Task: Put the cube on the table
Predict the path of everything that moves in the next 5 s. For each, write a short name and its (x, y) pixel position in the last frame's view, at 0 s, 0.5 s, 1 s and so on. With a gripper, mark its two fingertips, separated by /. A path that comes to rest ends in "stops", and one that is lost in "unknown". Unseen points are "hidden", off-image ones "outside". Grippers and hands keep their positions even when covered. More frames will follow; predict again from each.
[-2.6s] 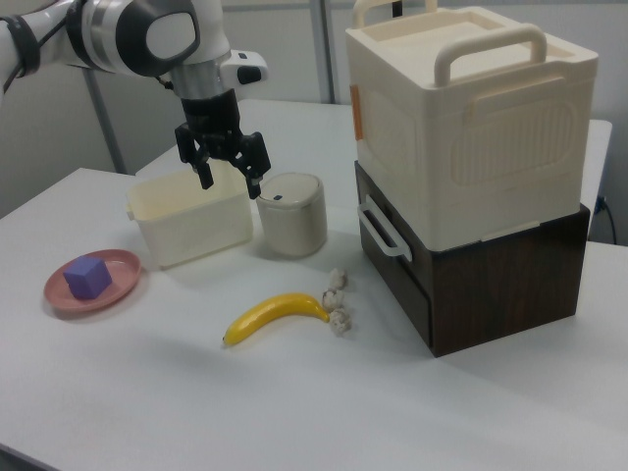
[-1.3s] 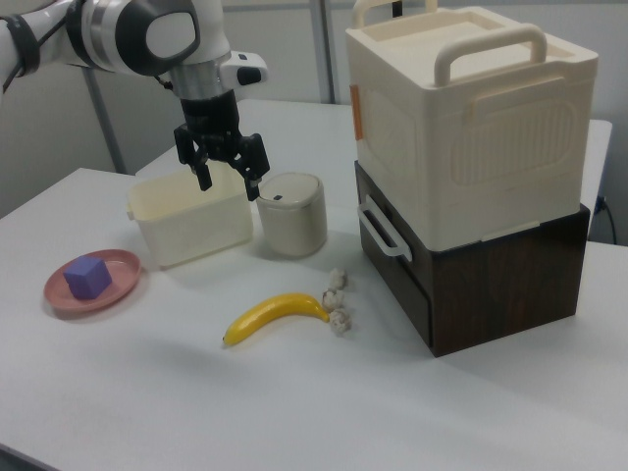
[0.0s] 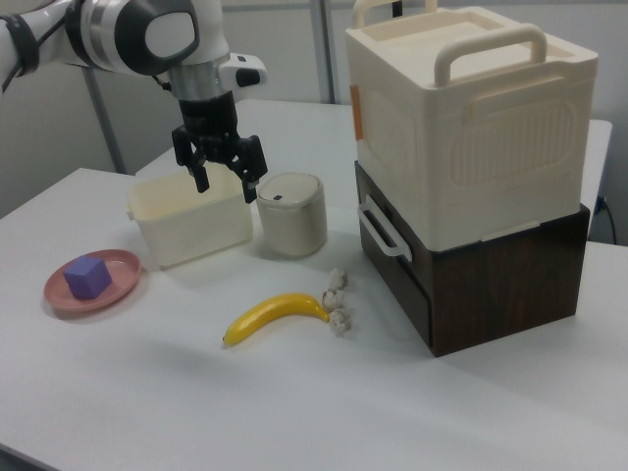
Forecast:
purple cube: (87, 278) (87, 278) (87, 278) (88, 277) (88, 277) (89, 276) (99, 275) (116, 274) (134, 272) (140, 272) (141, 272)
pink plate: (92, 281) (92, 281) (92, 281) (93, 280) (93, 280) (94, 279) (103, 278) (118, 278) (133, 277) (139, 277) (139, 277)
cream rectangular tub: (191, 213) (191, 213) (191, 213) (191, 213) (191, 213) (191, 213) (195, 212) (200, 210) (206, 209) stops
gripper: (251, 201)/(207, 192) (242, 205)/(198, 196) (188, 226)/(143, 223) (113, 248)/(73, 245) (85, 260)/(50, 254) (91, 270)/(58, 264) (100, 275)/(78, 272) (127, 272)/(123, 272) (122, 272)/(122, 272) (126, 253)/(126, 253) (152, 245)/(141, 243)

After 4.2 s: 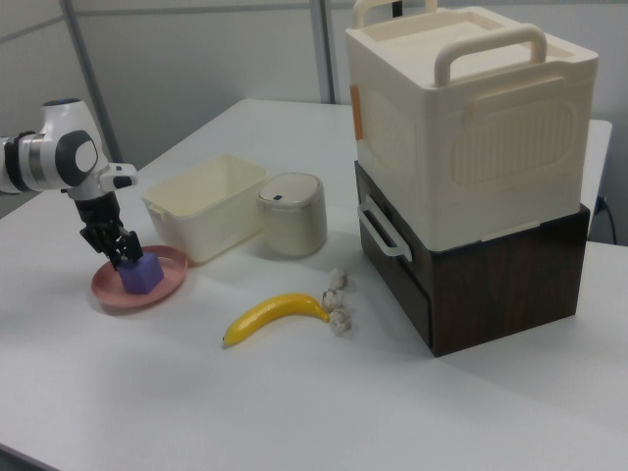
purple cube: (140, 272) (140, 272) (141, 272) (141, 273) (140, 273) (138, 272) (132, 273) (109, 277) (92, 280) (93, 281) (142, 270)
pink plate: (139, 277) (139, 277) (139, 277) (139, 277) (139, 277) (139, 277) (135, 277) (113, 282) (95, 285) stops
gripper: (121, 269)/(121, 269) (136, 246)/(136, 246) (157, 246)/(134, 241) (159, 264)/(126, 259) (158, 274)/(125, 269) (155, 274)/(122, 269) (145, 278)/(125, 275) (124, 282)/(103, 281) (96, 287)/(75, 287) (95, 286)/(75, 286) (152, 261)/(132, 260)

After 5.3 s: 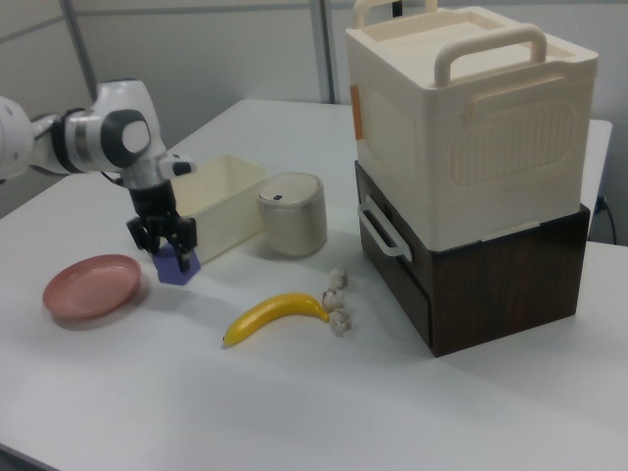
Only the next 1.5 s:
purple cube: (177, 263) (191, 278) (205, 293) (208, 295)
gripper: (185, 270)/(164, 269) (215, 272)/(183, 270) (204, 222)/(166, 218) (218, 206)/(180, 201)

